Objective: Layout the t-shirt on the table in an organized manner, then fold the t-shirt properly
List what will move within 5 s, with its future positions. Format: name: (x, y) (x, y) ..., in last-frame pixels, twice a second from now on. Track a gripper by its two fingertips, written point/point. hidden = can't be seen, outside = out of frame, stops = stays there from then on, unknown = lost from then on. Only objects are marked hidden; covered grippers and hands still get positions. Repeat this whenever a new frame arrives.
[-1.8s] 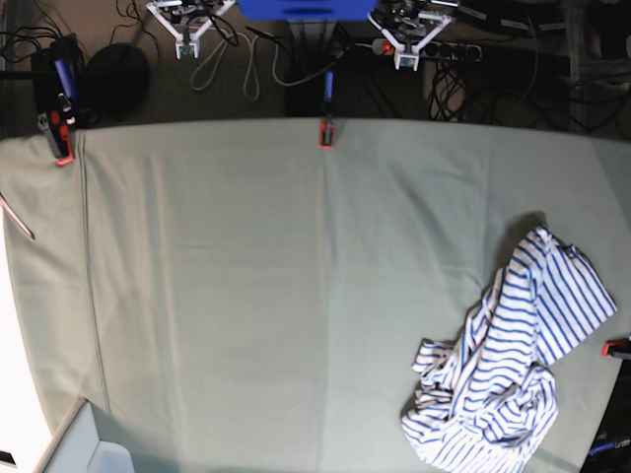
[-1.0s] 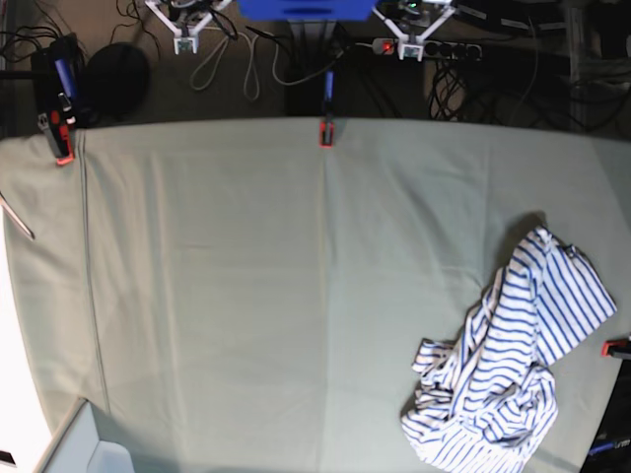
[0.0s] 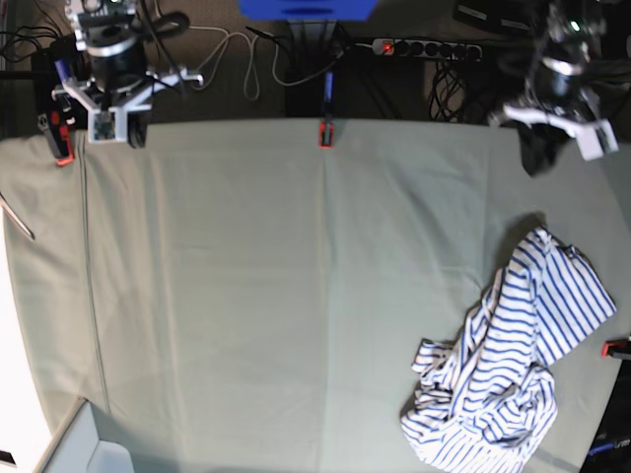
blue and white striped t-shirt: (506, 363) (506, 363) (506, 363) (506, 363) (513, 349) (525, 326) (536, 304) (531, 299) (529, 295) stops
robot's left gripper: (537, 166)/(531, 168) (610, 210)/(601, 227) (585, 236)/(574, 261) (577, 253)/(564, 273) (593, 226)/(592, 227) outside (629, 107)/(628, 109) (597, 112)/(596, 114) (592, 108)/(588, 113) (624, 166)/(608, 195) (559, 290)/(541, 320)
robot's right gripper: (145, 139)/(143, 139) (158, 158)/(128, 159) (158, 158)/(128, 159) (153, 162)/(124, 162) (200, 235)/(168, 238) (351, 291)/(313, 306) (436, 287)/(403, 313) (445, 247)/(413, 275) (370, 241)/(332, 264) (333, 223)/(294, 243) (303, 225)/(263, 243)

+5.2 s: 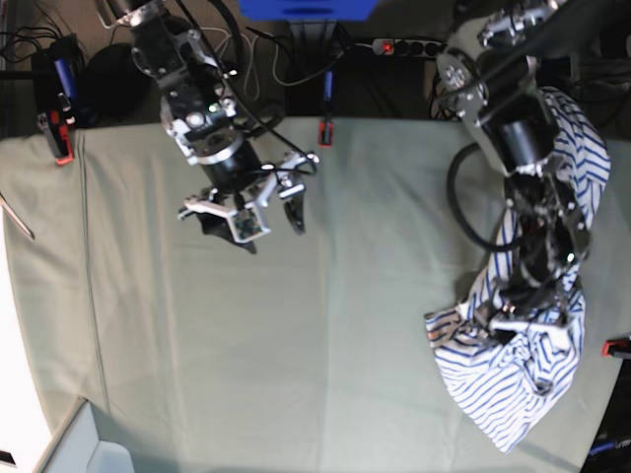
blue and white striped t-shirt: (529, 290) (529, 290) (529, 290) (529, 290) (528, 291) (518, 294) (469, 307) (399, 298) (365, 292) stops
robot's left gripper: (517, 312)/(491, 336) (531, 316)/(507, 343) (539, 323)/(515, 350) (540, 305)/(518, 331) (530, 323)/(529, 324) outside outside (143, 375)/(142, 375) (186, 370)/(152, 359) (450, 331)/(415, 342) (537, 181)/(508, 199)
robot's right gripper: (298, 230)/(258, 246) (291, 229)/(251, 245) (290, 225)/(250, 241) (289, 225)/(250, 241) (288, 226)/(249, 241) (256, 237)/(217, 252) (203, 242)/(164, 249) (189, 226)/(150, 231) (189, 215)/(150, 220) (184, 222)/(144, 227) (183, 231)/(143, 236)

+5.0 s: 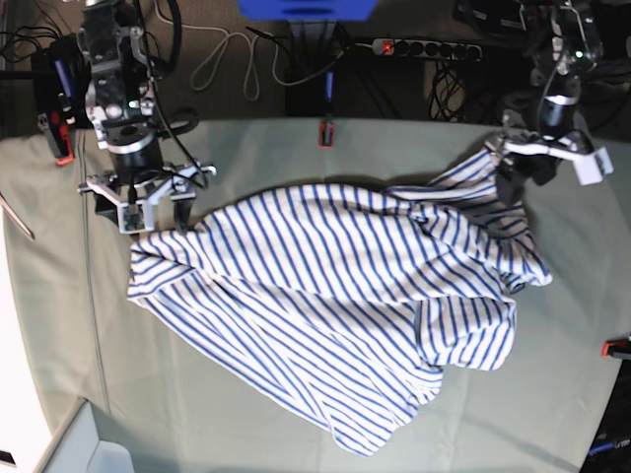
blue and white striped t-shirt: (365, 292) (365, 292) (365, 292) (365, 285) (363, 297) (381, 353) (399, 417) (368, 415) (339, 367) (310, 320) (297, 292)
robot's left gripper: (537, 181)/(508, 199) (525, 153)/(503, 174) (490, 176)/(489, 177) (531, 168)/(530, 169) (545, 187)/(544, 188) (590, 368)/(589, 368) outside outside (569, 430)/(568, 431) (542, 204)/(542, 204) (541, 166)/(540, 167)
robot's right gripper: (183, 231)/(143, 236) (189, 236)/(148, 242) (180, 253)/(141, 261) (169, 261)/(135, 269) (159, 259)/(156, 259) (141, 384)/(137, 385) outside outside (66, 357)/(63, 356) (45, 284)/(42, 283) (55, 227)/(52, 226)

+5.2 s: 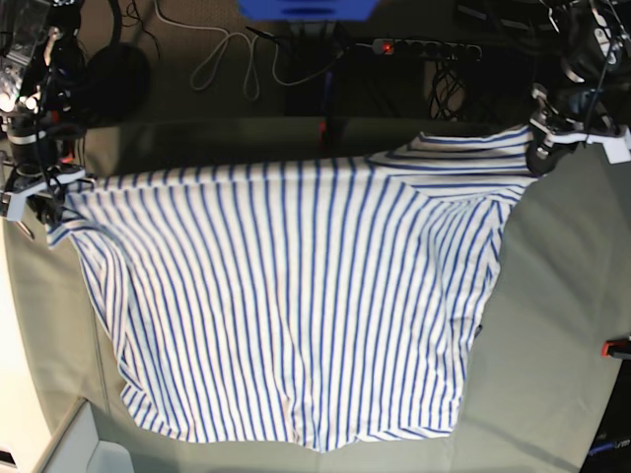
blue and white striped t-shirt: (296, 286) (294, 283) (292, 281) (291, 278) (291, 278) (291, 278) (292, 278) (298, 278) (309, 279) (316, 284) (323, 292)
robot's left gripper: (540, 166)/(540, 167) (508, 155)/(499, 166) (540, 222)/(512, 256) (558, 260)/(549, 306) (515, 263)/(490, 304) (502, 243)/(478, 284) (472, 249)/(464, 257) (516, 284)/(515, 286) (558, 259)/(557, 261) (562, 274)/(560, 276) (576, 324)/(575, 325)
robot's right gripper: (54, 223)/(50, 221) (72, 222)/(46, 214) (184, 218)/(154, 214) (365, 182)/(334, 193) (347, 145)/(318, 158) (342, 139)/(313, 152) (335, 137)/(306, 151) (315, 140)/(287, 156) (314, 156)/(285, 172) (319, 158)/(290, 174) (287, 172)/(257, 187)

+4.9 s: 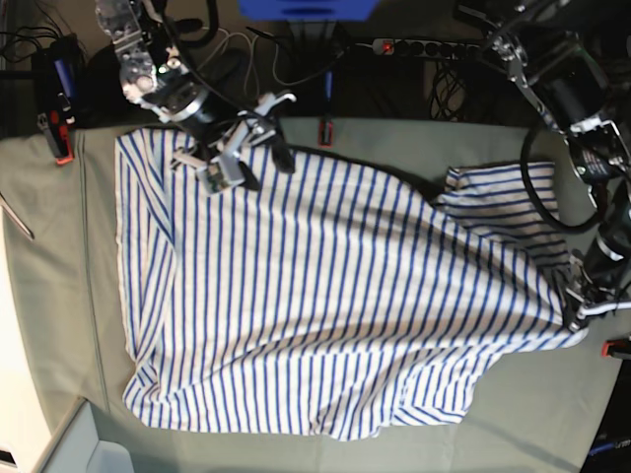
blue and white striped t-shirt: (321, 291) (331, 295) (333, 295) (337, 305) (343, 317) (344, 317) (344, 317) (344, 317) (344, 317) (348, 314) (387, 310)
robot's left gripper: (573, 322)/(572, 324) (591, 340)/(590, 342) (578, 349)/(577, 351) (543, 412)/(541, 414) outside (499, 431)/(455, 464) (454, 232)/(415, 263) (426, 240)/(392, 273) (418, 245)/(384, 273) (394, 242)/(392, 244) (494, 270)/(492, 272)
robot's right gripper: (292, 168)/(263, 184) (191, 238)/(160, 242) (175, 263)/(143, 261) (247, 221)/(244, 221) (372, 208)/(363, 212) (297, 240)/(266, 251) (199, 314)/(172, 318) (181, 312)/(155, 313) (180, 313)/(154, 314) (196, 301)/(171, 302) (232, 249)/(230, 250)

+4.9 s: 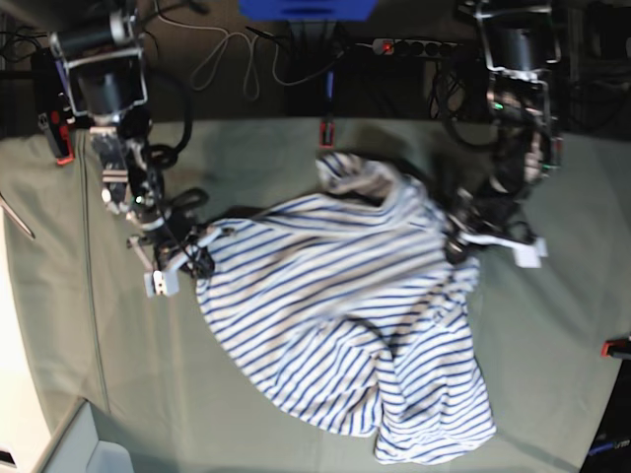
blue and white striped t-shirt: (360, 305) (461, 323) (504, 304) (508, 301) (508, 301) (508, 301) (508, 301) (507, 301) (500, 300) (469, 297) (461, 296)
robot's left gripper: (449, 255)/(447, 257) (586, 312)/(585, 314) outside outside (576, 282)/(550, 304) (480, 311)/(445, 327) (434, 315)/(397, 320) (407, 315)/(407, 315) (349, 332)/(349, 332) (208, 270)/(208, 270) (269, 321)/(240, 313)
robot's right gripper: (207, 271)/(206, 271) (393, 193)/(391, 194) (426, 147)/(410, 162) (400, 148)/(385, 164) (310, 231)/(291, 242) (291, 250)/(273, 260) (237, 243)/(218, 250) (198, 253)/(179, 258) (171, 261)/(152, 264) (86, 263)/(69, 260) (84, 243)/(68, 239)

